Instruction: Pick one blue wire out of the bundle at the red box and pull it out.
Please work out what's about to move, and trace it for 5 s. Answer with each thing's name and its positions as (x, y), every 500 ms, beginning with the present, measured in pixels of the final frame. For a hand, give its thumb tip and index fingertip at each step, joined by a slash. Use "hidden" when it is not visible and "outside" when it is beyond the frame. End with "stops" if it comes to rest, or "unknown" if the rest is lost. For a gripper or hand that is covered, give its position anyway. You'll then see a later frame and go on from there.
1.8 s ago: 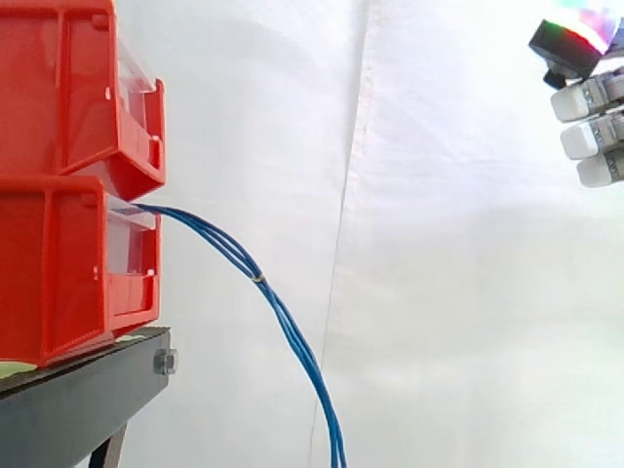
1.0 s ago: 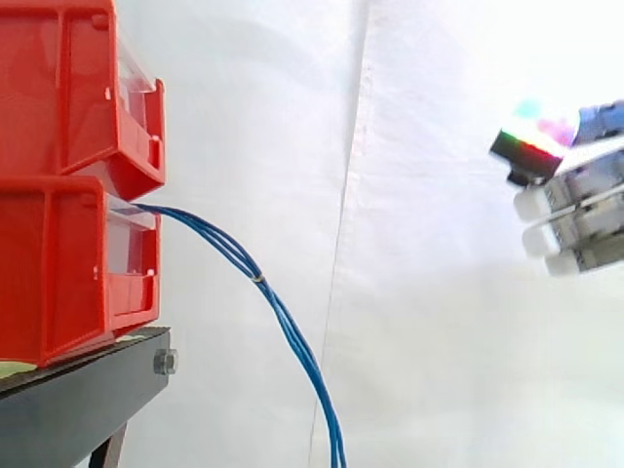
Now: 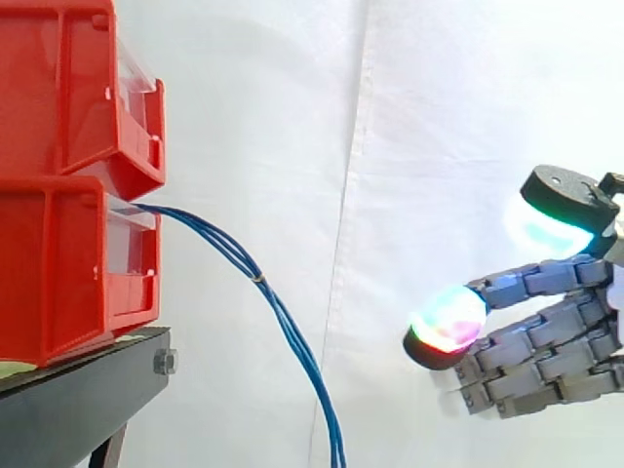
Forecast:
five-fingered robot hand: (515, 218)/(419, 326) (407, 283)/(312, 395) (338, 281)/(233, 401) (304, 242)/(194, 368) (295, 226)/(189, 348) (291, 233)/(196, 342) (286, 240)/(207, 332) (282, 247)/(217, 322) (278, 250)/(223, 315) (275, 250)/(225, 309) (269, 259)/(224, 317)

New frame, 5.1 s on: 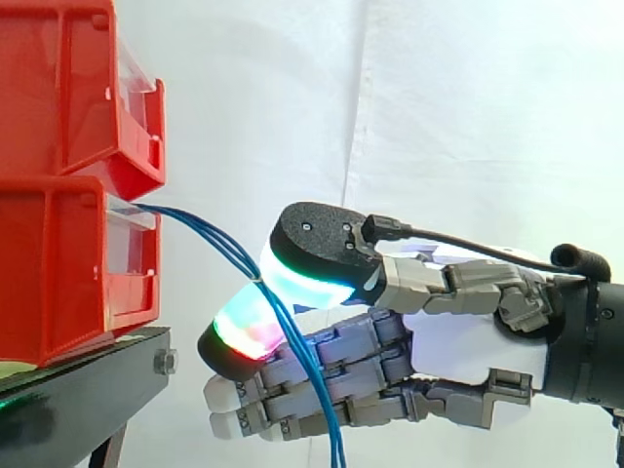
blue wire bundle: (276, 304) (274, 304) (272, 303) (273, 297) (283, 287) (306, 277) (326, 273) (344, 278) (358, 277) stops
single blue wire: (274, 305) (272, 305) (270, 304) (272, 298) (283, 288) (307, 279) (327, 275) (345, 280) (360, 278) stops
five-fingered robot hand: (267, 263)/(224, 321) (264, 267)/(224, 321) (257, 264)/(221, 312) (253, 252)/(216, 301) (255, 236)/(219, 287) (267, 216)/(234, 271) (286, 218)/(256, 273) (302, 227)/(278, 283) (311, 225)/(290, 284) stops

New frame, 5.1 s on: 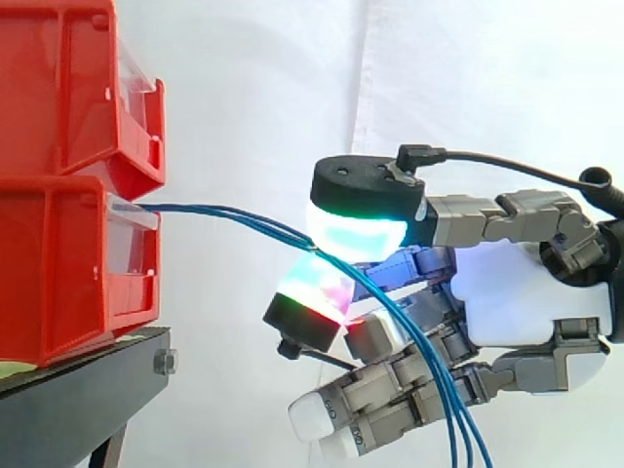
blue wire bundle: (357, 276) (349, 279) (349, 283) (355, 278) (373, 247) (391, 217) stops
single blue wire: (358, 278) (348, 281) (348, 284) (353, 278) (374, 247) (396, 215) stops
five-fingered robot hand: (313, 225)/(293, 287) (312, 238)/(287, 292) (311, 243)/(291, 299) (310, 234)/(291, 292) (316, 203)/(296, 259) (323, 172)/(300, 227) (326, 167)/(305, 221) (327, 172)/(305, 225) (328, 171)/(304, 223) stops

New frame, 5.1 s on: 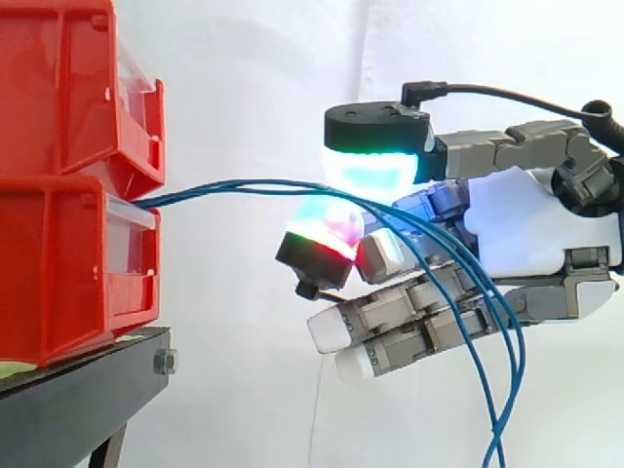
blue wire bundle: (387, 214) (392, 213) (392, 214) (389, 216) (386, 219) (382, 219) (380, 220) (382, 221) (379, 223) (376, 230) (374, 234)
single blue wire: (392, 213) (396, 210) (396, 210) (393, 214) (391, 218) (388, 220) (386, 222) (387, 222) (385, 224) (381, 233) (379, 237)
five-fingered robot hand: (329, 170)/(301, 221) (331, 140)/(304, 221) (342, 119)/(304, 220) (342, 140)/(305, 223) (341, 161)/(306, 225) (343, 175)/(306, 226) (347, 178)/(305, 226) (339, 175)/(304, 227) (335, 178)/(305, 229) (336, 188)/(305, 236) (335, 194)/(305, 240)

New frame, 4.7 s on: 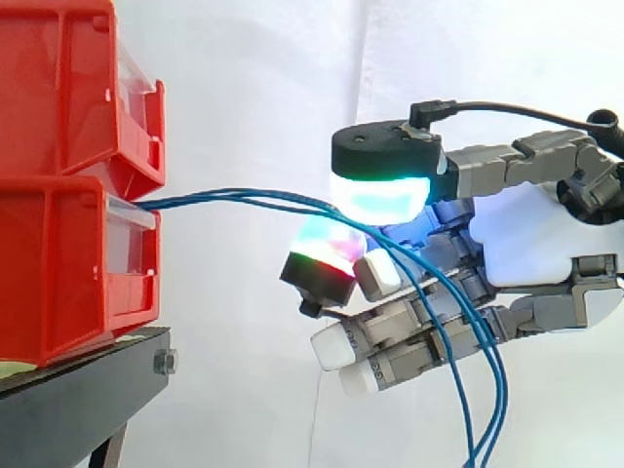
single blue wire: (380, 237) (378, 237) (377, 237) (376, 237) (377, 239) (358, 252) (339, 265) (298, 284) (276, 293) stops

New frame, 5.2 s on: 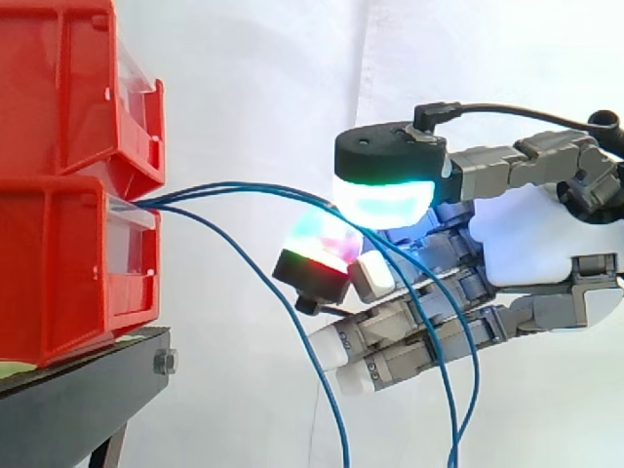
blue wire bundle: (366, 231) (363, 230) (369, 229) (372, 227) (373, 225) (382, 220) stops
five-fingered robot hand: (338, 197)/(298, 237) (338, 198)/(298, 237) (337, 194)/(304, 235) (338, 188)/(305, 233) (338, 185)/(306, 232) (337, 149)/(310, 230) (338, 159)/(312, 229) (339, 168)/(314, 229) (339, 175)/(314, 229) (341, 170)/(311, 231) (347, 137)/(311, 233)

